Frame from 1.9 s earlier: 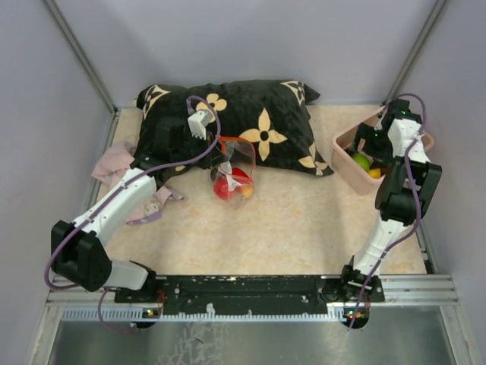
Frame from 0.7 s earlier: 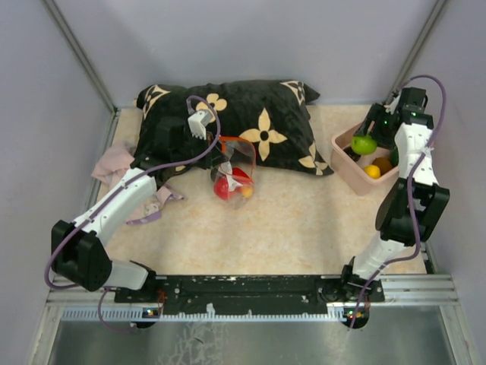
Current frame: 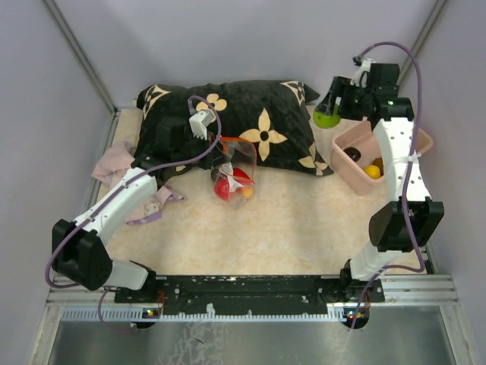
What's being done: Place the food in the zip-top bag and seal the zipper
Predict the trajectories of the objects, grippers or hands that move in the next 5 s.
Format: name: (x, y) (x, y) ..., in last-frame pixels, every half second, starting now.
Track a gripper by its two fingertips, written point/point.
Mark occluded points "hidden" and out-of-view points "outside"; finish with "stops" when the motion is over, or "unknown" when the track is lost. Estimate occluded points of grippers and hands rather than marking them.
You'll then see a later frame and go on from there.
green apple: (327, 116) (271, 117) (241, 143) (243, 153) (244, 161) (243, 166) stops
yellow pear: (371, 172) hidden (371, 172) (371, 172) (371, 172) (371, 172) hidden hidden (372, 172) (366, 178) (358, 185)
pink plastic bin: (381, 150) (381, 150) (381, 150) (381, 150) (381, 150) (381, 150) (381, 150) (381, 150) (381, 150) (372, 158) (361, 167)
dark purple plum: (352, 154) hidden hidden hidden (352, 154) hidden hidden hidden (352, 154) (343, 165) (333, 176)
robot's right gripper: (318, 109)/(336, 112) (262, 114)/(277, 112) (234, 140)/(246, 138) (237, 153)/(250, 150) (234, 160)/(250, 154) (233, 150)/(250, 143) (257, 147)/(277, 140) (336, 134)/(359, 140) (352, 152)/(372, 163) (335, 178)/(355, 188) (335, 187)/(357, 197)

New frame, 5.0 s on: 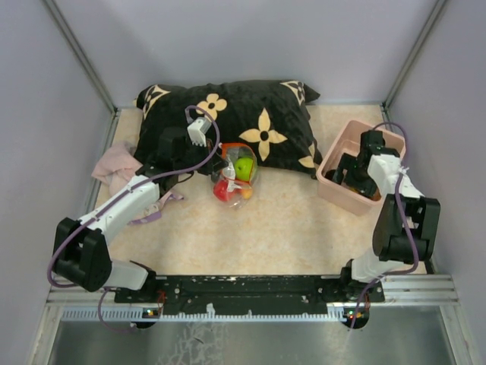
yellow pear: (358, 185) (358, 178) (360, 171) (360, 170) (360, 175) (361, 176) (361, 176) (363, 163) (360, 138) (327, 123) (273, 118)
dark purple plum: (333, 176) (339, 165) (342, 159) (341, 160) (344, 162) (346, 162) (345, 161) (346, 163) (347, 164) (348, 165) hidden
robot's right gripper: (335, 187)/(357, 197) (339, 184)/(360, 193) (351, 155)/(372, 166) (360, 144)/(382, 156) (355, 166)/(377, 178) (350, 175)/(371, 186) (351, 174)/(370, 185) (358, 157)/(377, 168) (358, 133)/(379, 143) (319, 113)/(342, 118) (253, 112)/(273, 107)

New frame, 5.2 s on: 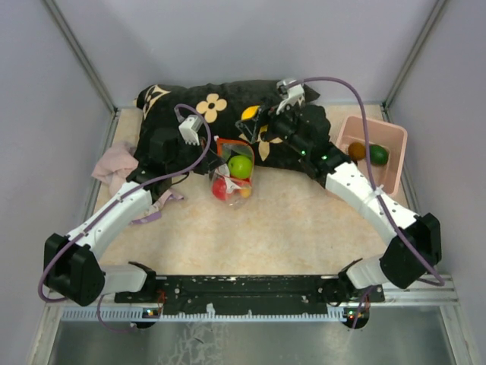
green apple: (240, 167) (241, 167) (240, 167) (238, 166) (236, 165) (234, 165) (232, 160) (226, 161) (227, 165) (231, 167) (222, 168)
yellow pear: (254, 118) (243, 143) (242, 151) (240, 159) (237, 174) (235, 184) (243, 180) (242, 186) (238, 194) (240, 195) (233, 197)
red apple: (222, 189) (222, 190) (222, 190) (222, 191) (221, 192) (221, 192) (238, 177) (231, 180) (220, 191) (224, 191) (214, 193)
small orange fruit: (245, 192) (244, 193) (244, 194) (245, 194) (244, 194) (244, 194) (253, 182) hidden hidden hidden hidden
robot's right gripper: (238, 122)/(257, 114) (228, 149)/(244, 137) (226, 160)/(241, 147) (226, 166)/(242, 153) (225, 163)/(242, 151) (243, 158)/(258, 154) (248, 154)/(248, 154) (247, 150)/(247, 150) (255, 156)/(256, 155) (253, 149)/(265, 145) (319, 128)/(335, 126)

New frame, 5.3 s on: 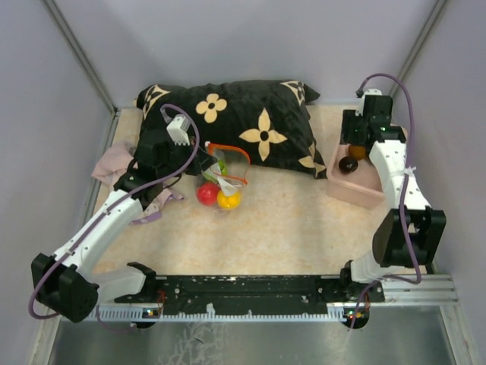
clear zip-top bag with orange zipper: (222, 176) (224, 176) (224, 175) (224, 175) (224, 175) (225, 175) (225, 175) (227, 175) (232, 178) stops
green apple: (216, 170) (221, 169) (221, 168) (222, 168) (222, 168) (222, 168) (222, 168) (224, 168) (232, 169) stops
brown kiwi: (357, 151) (357, 151) (357, 151) (356, 148) (357, 147) (361, 142) (359, 137) (329, 132) (280, 135) (249, 150) (242, 170)
red apple: (208, 194) (209, 191) (210, 190) (210, 191) (210, 191) (210, 191) (210, 191) (211, 190) (217, 190) stops
robot's left gripper: (216, 159)/(216, 159) (217, 160)/(217, 160) (218, 158)/(218, 158) (219, 159)/(219, 159) (219, 159)/(219, 159) (220, 159)/(220, 159) (221, 159)/(221, 159) (222, 159)/(222, 159) (225, 160)/(225, 160) stops
robot's right gripper: (344, 138)/(362, 139) (352, 142)/(370, 146) (347, 149)/(365, 152) (344, 152)/(363, 156) (346, 146)/(362, 150) (352, 143)/(366, 146) (354, 131)/(370, 134) (319, 123)/(336, 123) (271, 131)/(285, 126) (233, 155)/(243, 147) (233, 175)/(242, 167)

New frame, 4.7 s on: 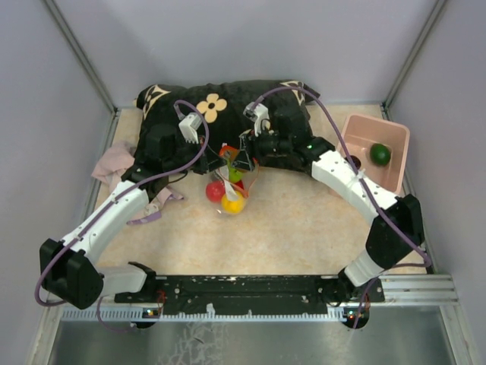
brown kiwi: (243, 161) (241, 178) (238, 182) stops
dark green avocado: (380, 154) (380, 154) (380, 154) (380, 154) (380, 154) hidden (380, 154) (379, 154) (376, 152) (372, 150) (373, 144)
robot's right gripper: (231, 164)/(240, 155) (231, 179)/(241, 169) (230, 174)/(241, 163) (240, 157)/(257, 144) (301, 137)/(325, 130) (355, 122)/(382, 123) (366, 138)/(392, 140) (366, 156)/(390, 156) (362, 158)/(385, 159) (356, 154)/(376, 157) (358, 149)/(378, 154)

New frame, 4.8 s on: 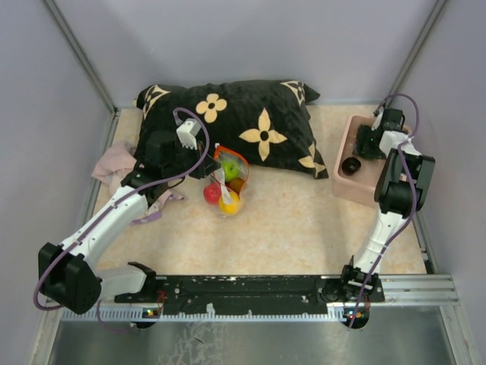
dark green avocado: (372, 149) (376, 135) (354, 123) (301, 127) (256, 139) (237, 156) (236, 168) (235, 172) (231, 178) (230, 181) (228, 182)
robot's right gripper: (355, 153)/(375, 157) (366, 137)/(387, 143) (343, 125)/(366, 128) (292, 131)/(313, 125) (247, 149)/(263, 134) (232, 171)/(245, 156) (234, 182)/(246, 169) (231, 184)/(245, 171) (223, 184)/(238, 171) (222, 187)/(236, 174) (227, 168)/(241, 157)

